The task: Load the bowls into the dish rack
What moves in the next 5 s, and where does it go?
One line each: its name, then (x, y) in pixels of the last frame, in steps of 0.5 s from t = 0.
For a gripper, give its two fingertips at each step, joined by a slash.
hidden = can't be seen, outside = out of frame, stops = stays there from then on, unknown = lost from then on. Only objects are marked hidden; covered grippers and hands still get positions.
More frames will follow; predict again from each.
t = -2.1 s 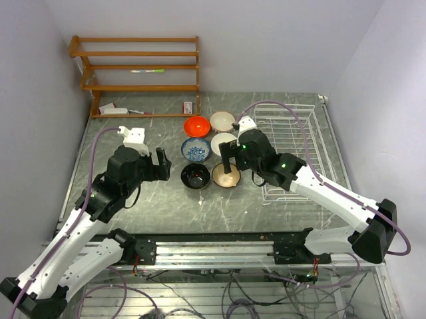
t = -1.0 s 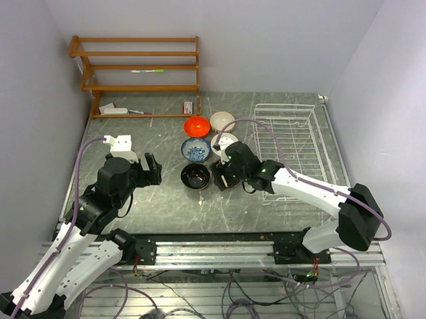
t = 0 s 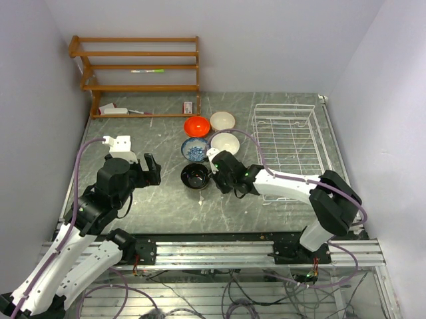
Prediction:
brown bowl with tan inside: (226, 175) (228, 168) (234, 151) (259, 134) (269, 133) (268, 135) (269, 138) (272, 138) (271, 138) (275, 138) (272, 129)
robot's right gripper: (218, 186)/(220, 185) (218, 183)/(219, 182) (222, 156)/(223, 155) (257, 132)/(258, 132) (271, 128)/(271, 128) (270, 128)/(270, 129) (272, 130)/(272, 131) (276, 129)/(276, 130) (274, 128)/(274, 129) (282, 129)/(281, 130) (279, 121)/(279, 122)

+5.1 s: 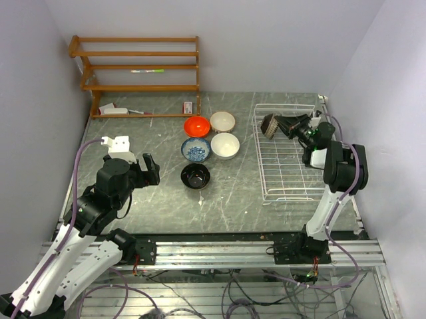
brown bowl with tan inside: (270, 126) (268, 124) (269, 128) (270, 132) (271, 137) (272, 142) (273, 146) (273, 146) (276, 154) (278, 164) (278, 176)
robot's right gripper: (276, 117)/(276, 118) (274, 117)/(274, 118) (277, 125)/(276, 128) (281, 130)/(279, 136) (282, 132)/(282, 142) (284, 136)/(287, 149) (281, 121)/(292, 131) (265, 121)/(281, 127) (267, 134)/(284, 138) (271, 154)/(289, 157) (268, 168)/(287, 171)

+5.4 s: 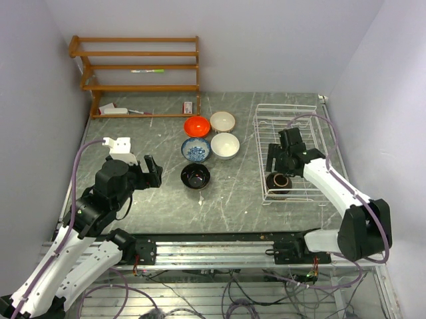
plain white bowl: (225, 146) (225, 146) (225, 146) (225, 146) (226, 143) (233, 129) (262, 124) (270, 135) (272, 138) stops
robot's right gripper: (269, 169)/(288, 171) (252, 141)/(270, 141) (218, 145)/(229, 141) (211, 155)/(218, 152) (215, 152)/(216, 151) (220, 129)/(222, 128) (261, 119)/(262, 120) (275, 124)/(274, 125) (275, 128)/(275, 130) (275, 128)/(275, 129) (280, 128)/(280, 129)

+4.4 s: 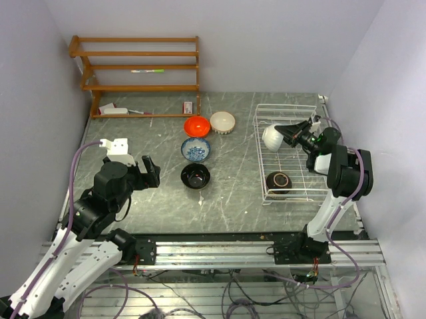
plain white bowl: (273, 138) (276, 138) (277, 128) (277, 126) (273, 131) (273, 135) (278, 135) (280, 136) (278, 134) stops
robot's right gripper: (275, 128)/(275, 129) (280, 129)/(279, 130) (283, 116)/(282, 117) (283, 116)/(282, 117) (281, 127)/(280, 130) (283, 127)/(278, 139) (283, 123)/(286, 139) (284, 126)/(291, 141) (280, 127)/(297, 139) (283, 113)/(303, 123) (267, 123)/(287, 129)

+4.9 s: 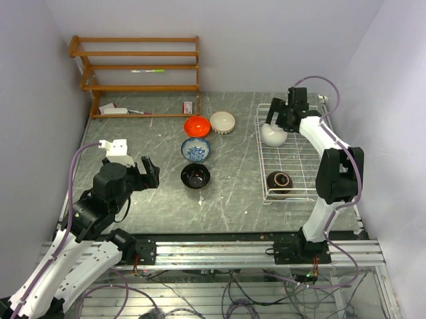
plain white bowl: (274, 134) (285, 140) (292, 153) (300, 167) (308, 181) (311, 185) stops
robot's left gripper: (134, 169)/(158, 168) (135, 169)/(159, 169) (137, 169)/(161, 169) (137, 169)/(161, 169) (138, 169)/(161, 169) (138, 169)/(162, 169) (138, 169)/(162, 169) (138, 169)/(162, 169) (133, 170)/(157, 168) (116, 173)/(140, 167) (113, 174)/(137, 167)
robot's right gripper: (268, 121)/(288, 128) (277, 130)/(299, 137) (289, 138)/(312, 148) (268, 138)/(289, 146) (275, 153)/(297, 163) (284, 157)/(306, 167) (287, 160)/(309, 170) (248, 130)/(273, 133) (193, 161)/(215, 152) (175, 155)/(193, 146) (180, 156)/(190, 150)

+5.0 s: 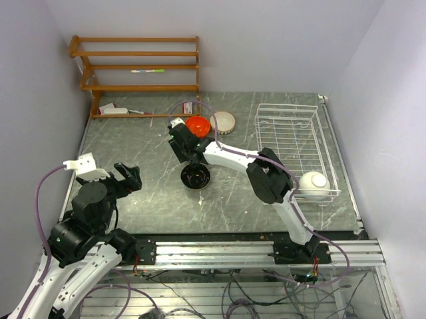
blue and white patterned bowl: hidden hidden (238, 120) (271, 133) (272, 143) (275, 144) (277, 143) (277, 141) (276, 138) stops
robot's right gripper: (182, 156)/(190, 151) (187, 153)/(189, 151) (220, 119)/(222, 119) (267, 125)/(268, 126) (272, 132)/(272, 134) (275, 133)/(274, 135) (277, 133)/(277, 137) (280, 130)/(279, 132) (280, 122)/(278, 124) stops

